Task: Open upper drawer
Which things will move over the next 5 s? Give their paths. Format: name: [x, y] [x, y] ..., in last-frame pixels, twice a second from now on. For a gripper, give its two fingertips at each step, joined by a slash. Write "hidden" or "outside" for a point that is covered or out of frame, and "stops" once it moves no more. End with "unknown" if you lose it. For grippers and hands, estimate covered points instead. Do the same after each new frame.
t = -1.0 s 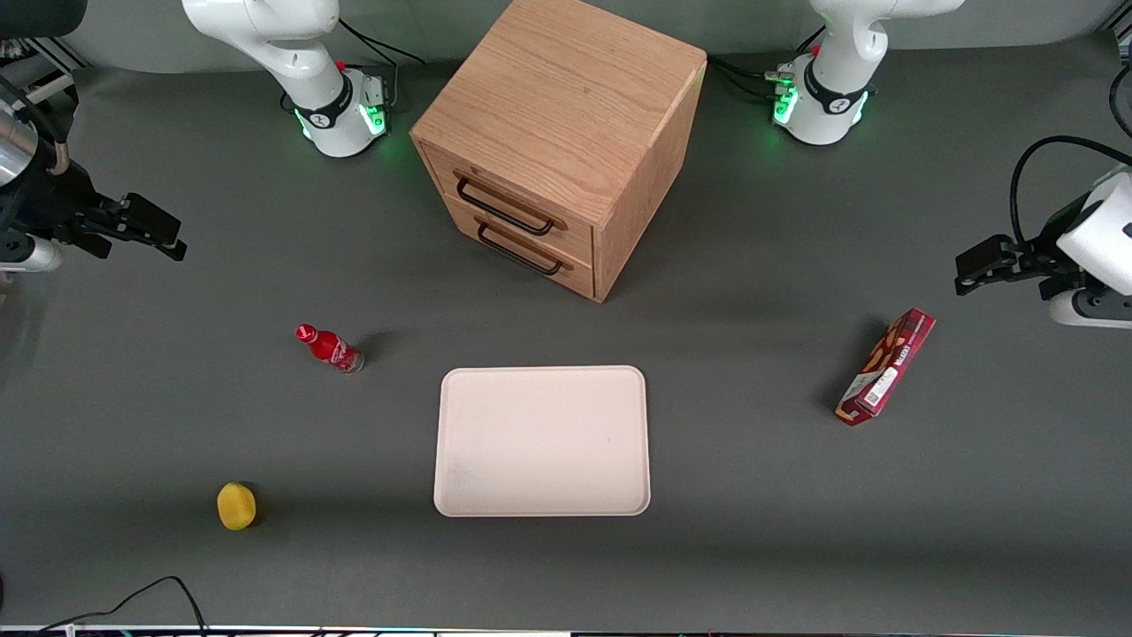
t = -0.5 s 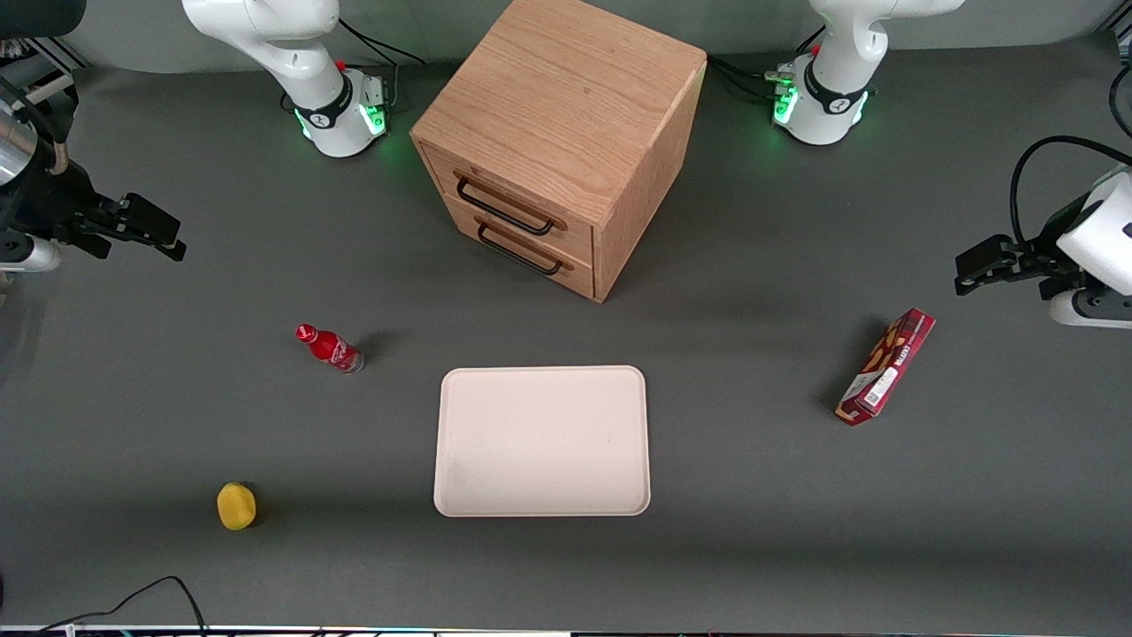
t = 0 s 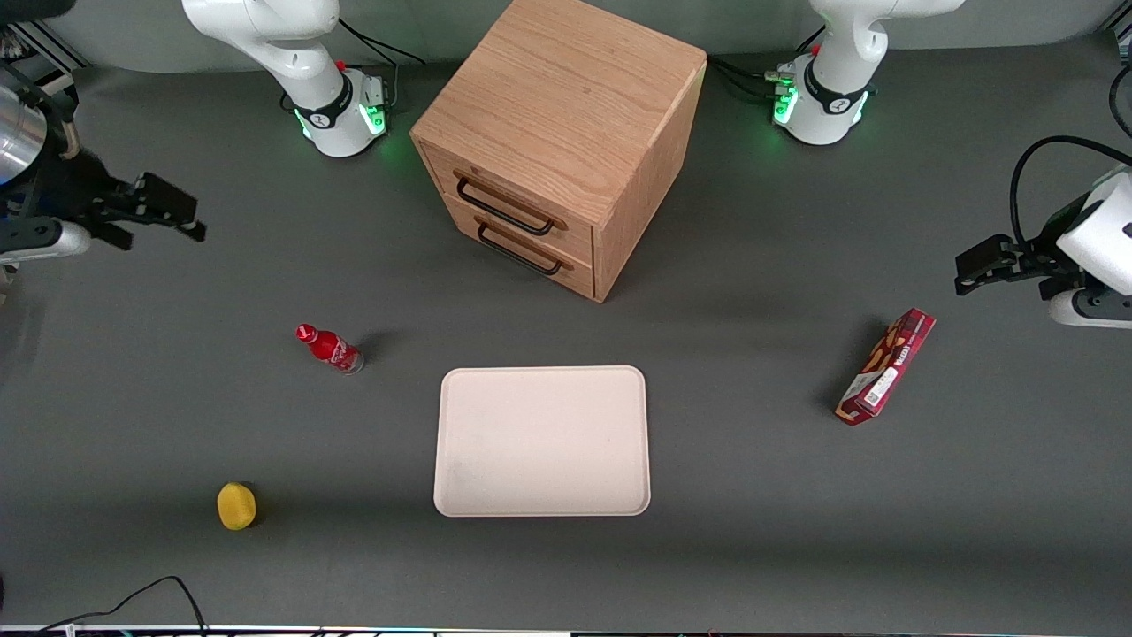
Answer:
wooden upper drawer with black handle: [547, 142] [547, 142] [547, 142] [547, 142] [547, 142] [546, 142] [545, 144] [541, 150] [517, 185] [493, 223] [476, 251]
gripper: [131, 245]/[199, 238] [251, 213]/[315, 185] [364, 203]/[410, 152] [437, 240]/[469, 187] [468, 249]/[498, 201] [474, 255]/[502, 209] [481, 255]/[508, 210] [473, 268]/[500, 222] [448, 315]/[477, 269] [428, 359]/[457, 311] [400, 390]/[427, 341]

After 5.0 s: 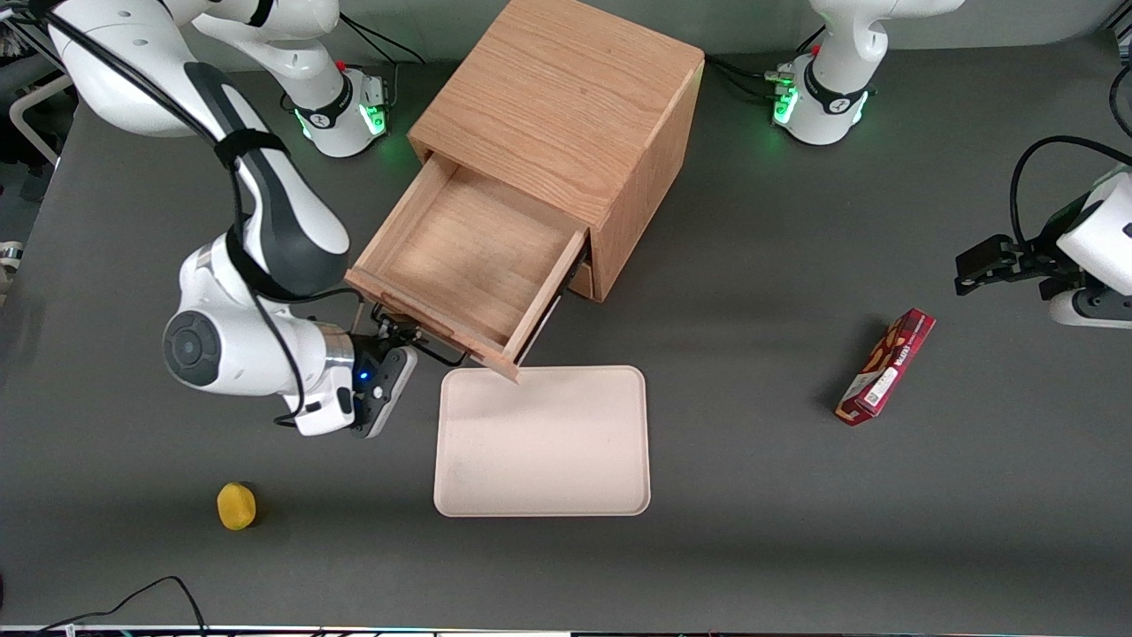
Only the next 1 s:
gripper: [397, 392]/[424, 342] [372, 404]/[396, 352] [315, 383]/[350, 325]

